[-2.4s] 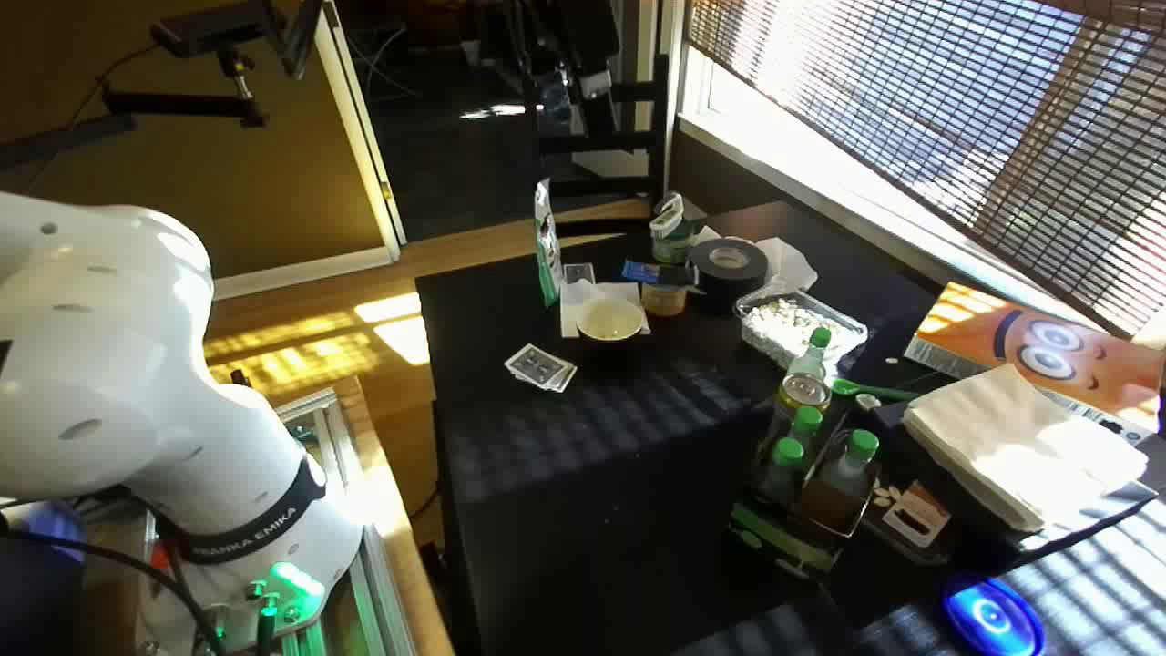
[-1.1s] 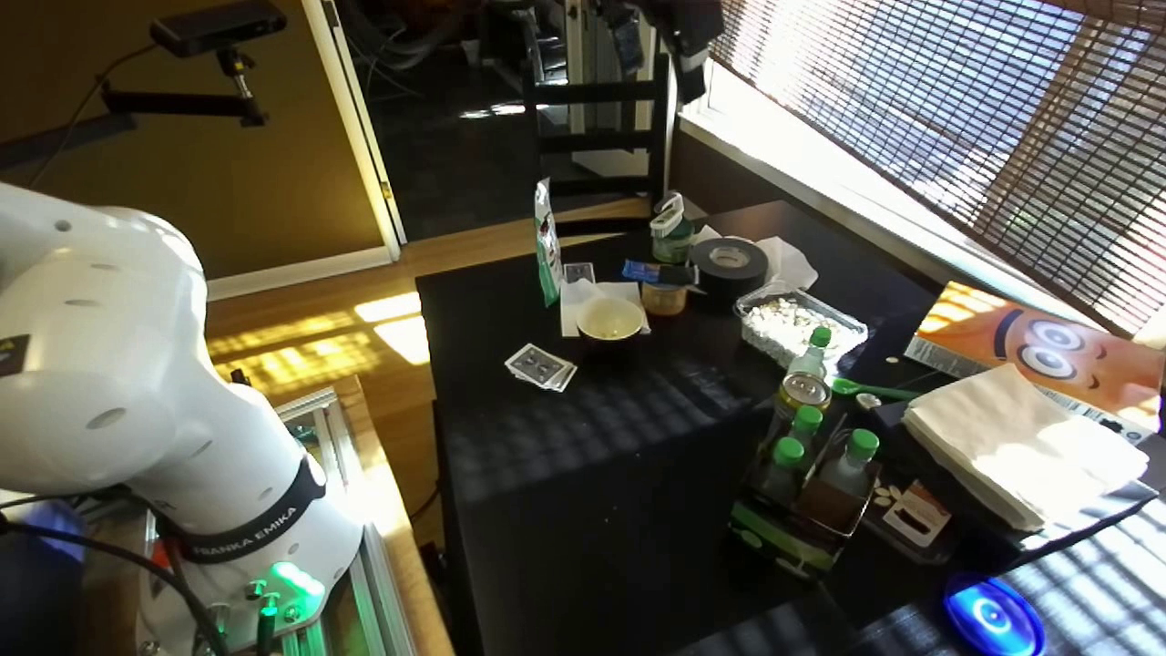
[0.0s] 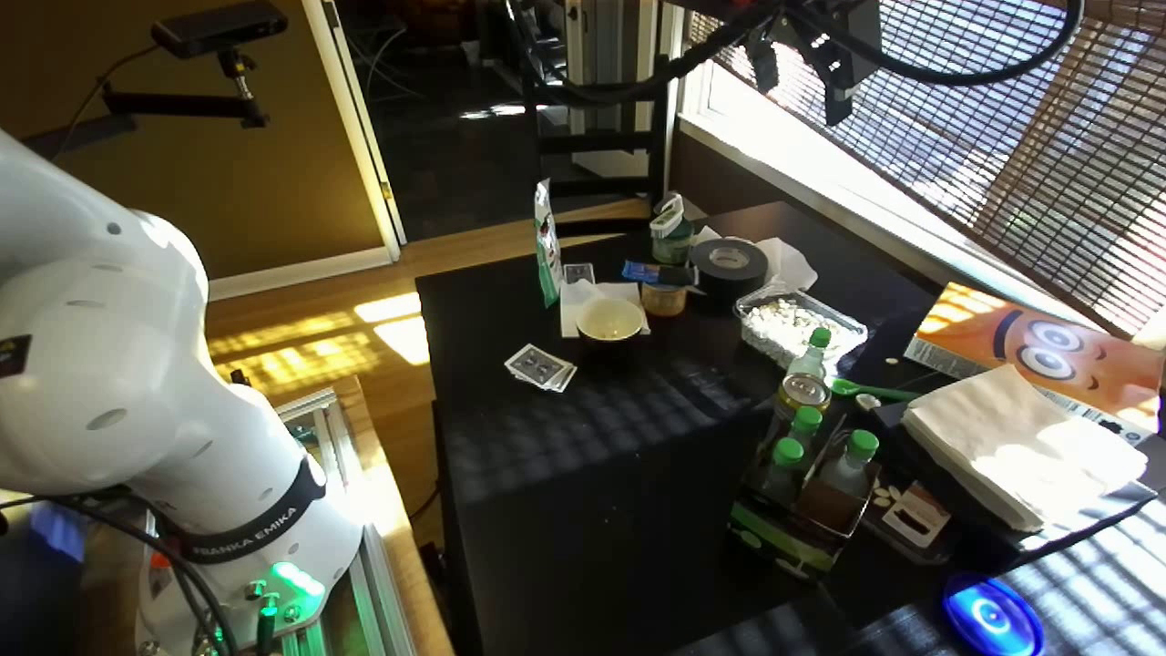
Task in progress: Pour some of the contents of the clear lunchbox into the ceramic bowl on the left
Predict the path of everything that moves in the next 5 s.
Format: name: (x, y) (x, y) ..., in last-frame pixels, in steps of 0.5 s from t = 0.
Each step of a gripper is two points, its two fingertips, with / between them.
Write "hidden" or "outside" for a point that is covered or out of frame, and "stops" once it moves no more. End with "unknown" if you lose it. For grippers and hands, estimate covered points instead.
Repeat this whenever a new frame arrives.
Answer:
clear lunchbox with seeds: (800, 333) (800, 333) (800, 333) (800, 333) (800, 333) (800, 333) (800, 333) (799, 333) (791, 329) (787, 305) (799, 266)
gripper: (842, 116)/(777, 89) (904, 175)/(841, 143) (928, 267)/(868, 234) (922, 286)/(864, 243) (892, 311)/(842, 270) (880, 356)/(835, 315) (875, 369)/(834, 329) (855, 373)/(832, 350) (815, 356)/(813, 353) (820, 314)/(818, 312) (842, 275)/(841, 273)

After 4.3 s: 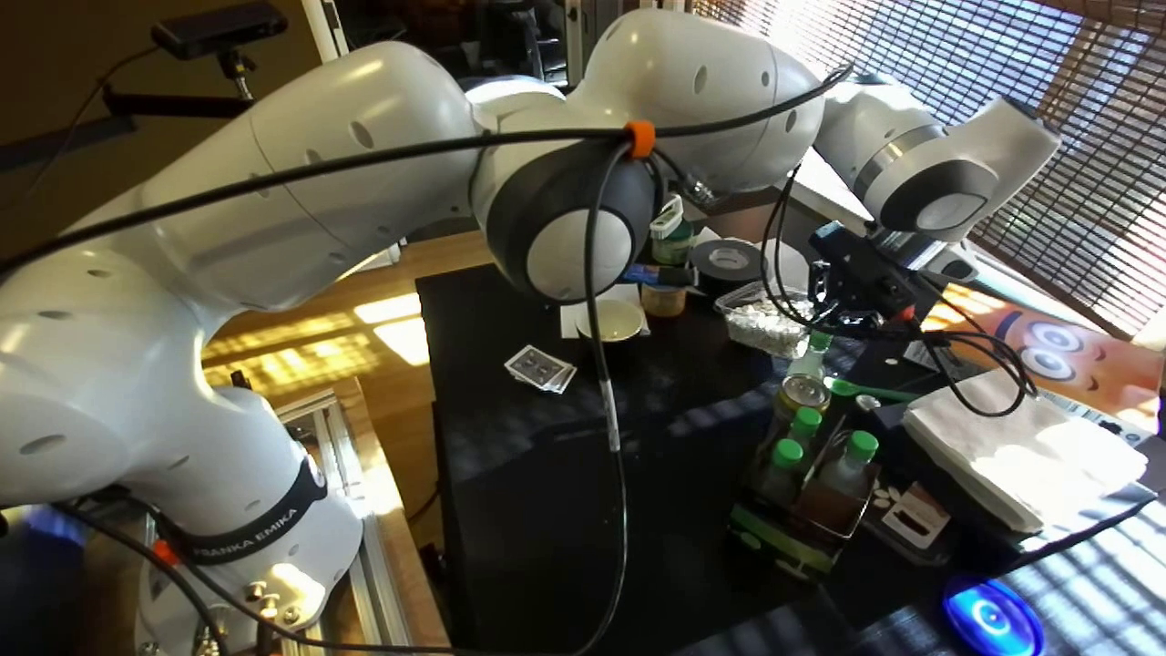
clear lunchbox with seeds: (780, 323) (800, 271) (793, 261) (784, 255) (753, 261) (705, 272) (669, 274) (651, 281) (640, 287) (648, 290) (657, 294)
gripper: (812, 333)/(810, 331) (836, 283)/(835, 281) (841, 258)/(840, 256) (819, 259)/(818, 257) (786, 294)/(785, 291) (719, 297)/(718, 295) (710, 275)/(709, 273) (729, 299)/(728, 296) (665, 317)/(665, 314) (661, 323)/(660, 320) (680, 326)/(679, 323)

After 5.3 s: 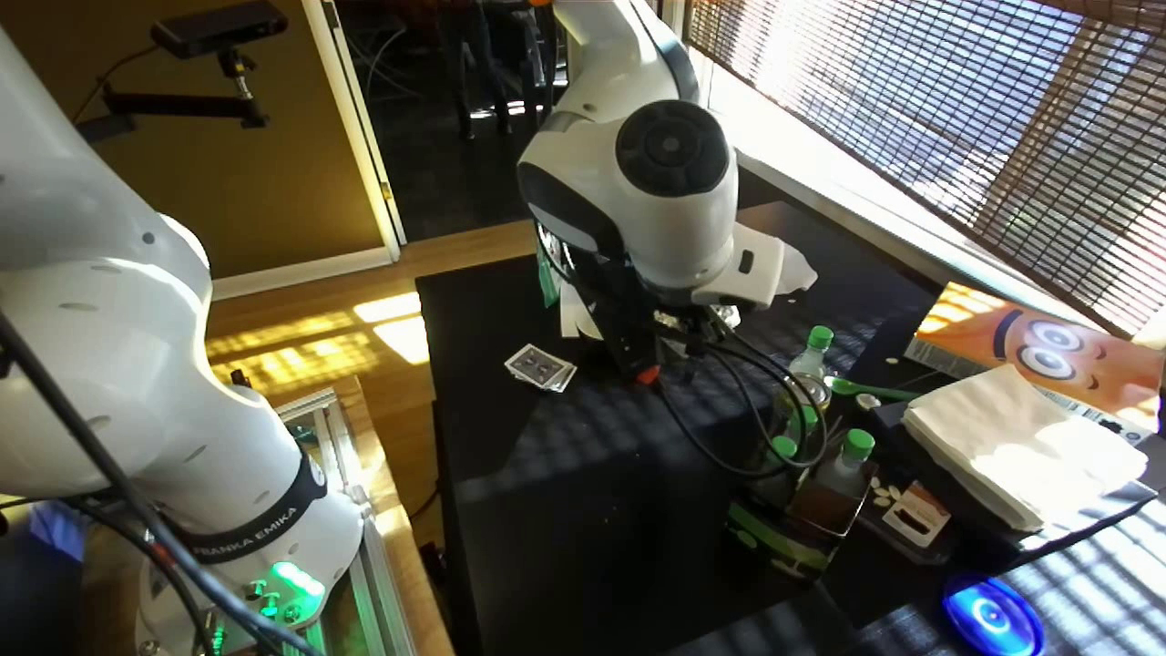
clear lunchbox with seeds: (663, 295) (673, 297) (676, 292) (659, 297) (658, 297) (653, 290) (659, 292) (653, 293) (643, 282) (646, 275) (652, 268)
gripper: (687, 326)/(686, 324) (694, 323)/(692, 320) (695, 318)/(693, 316) (680, 324)/(678, 322) (679, 324)/(678, 322) (674, 314)/(672, 312) (677, 323)/(675, 321) (668, 320)/(666, 318) (660, 308)/(658, 307) (664, 301)/(662, 300) (671, 290)/(669, 289)

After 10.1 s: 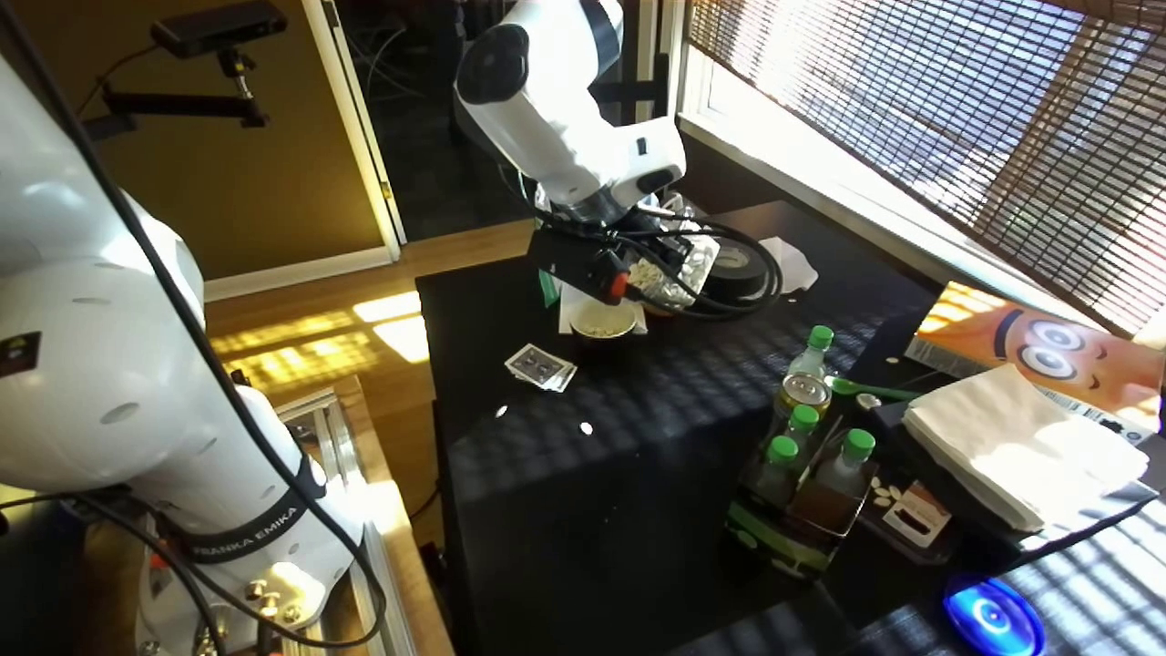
clear lunchbox with seeds: (658, 251) (652, 263) (650, 273) (656, 284) (664, 295) (668, 302) (691, 308) (717, 311) (738, 313) (746, 310) (751, 308)
gripper: (676, 271)/(673, 270) (675, 290)/(673, 288) (686, 323)/(684, 320) (691, 291)/(690, 288) (699, 302)/(698, 299) (699, 313)/(699, 311) (711, 322)/(712, 319) (725, 327)/(726, 324) (743, 331)/(746, 322) (746, 347)/(746, 310) (711, 352)/(696, 300)

